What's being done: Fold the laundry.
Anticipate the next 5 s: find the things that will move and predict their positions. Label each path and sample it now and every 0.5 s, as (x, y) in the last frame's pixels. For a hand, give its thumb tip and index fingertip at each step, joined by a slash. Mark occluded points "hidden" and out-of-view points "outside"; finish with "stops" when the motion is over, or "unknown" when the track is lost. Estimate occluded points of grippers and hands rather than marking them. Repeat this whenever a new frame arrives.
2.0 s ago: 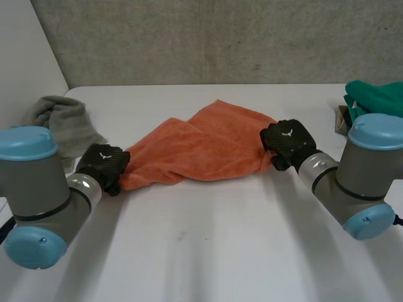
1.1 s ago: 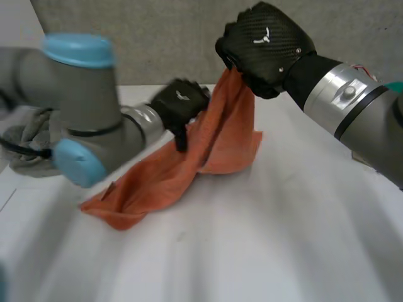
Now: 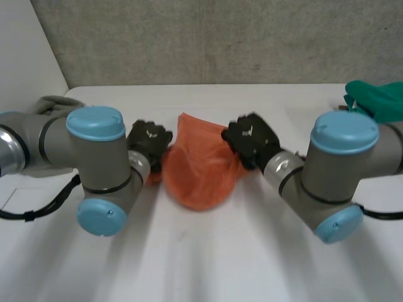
orange towel: (198, 165) (203, 169) (201, 169) (205, 173) (209, 178) (213, 171) (224, 154) (218, 134) (190, 85) (199, 122) (201, 134)
left robot hand: (156, 171)/(169, 145) (121, 164)/(144, 117) (144, 169)/(164, 147) (134, 157)/(151, 128) (124, 146)/(137, 110) (106, 182)/(119, 148) (117, 199)/(128, 177) (109, 155)/(117, 135) (90, 80)/(92, 62) (88, 122)/(92, 104) (81, 136)/(85, 119)
right robot hand: (247, 165)/(230, 147) (258, 171)/(242, 115) (271, 199)/(250, 167) (282, 167)/(265, 144) (294, 136)/(281, 120) (305, 98)/(295, 87) (305, 66)/(293, 57) (307, 68)/(295, 56) (307, 67)/(297, 48) (296, 143)/(291, 120) (291, 167)/(290, 147)

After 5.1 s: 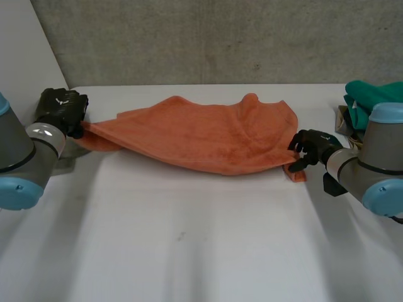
orange towel: (200, 135) (211, 168) (212, 170) (204, 124) (208, 115) (219, 169) (220, 206) (218, 203) (213, 184) (206, 159) (206, 143)
left robot hand: (79, 136)/(83, 120) (60, 197)/(85, 174) (67, 186)/(93, 162) (92, 88)/(99, 68) (80, 91)/(90, 70) (55, 199)/(83, 174) (77, 180)/(96, 161) (87, 161)/(100, 144) (89, 135)/(99, 117) (88, 104)/(95, 84) (89, 107)/(96, 87)
right robot hand: (291, 169)/(290, 150) (346, 199)/(326, 180) (359, 172)/(336, 154) (327, 77)/(321, 60) (341, 81)/(333, 61) (375, 187)/(351, 167) (354, 181)/(335, 158) (336, 233)/(311, 197) (326, 220)/(302, 184) (322, 153)/(305, 130) (321, 134)/(310, 117)

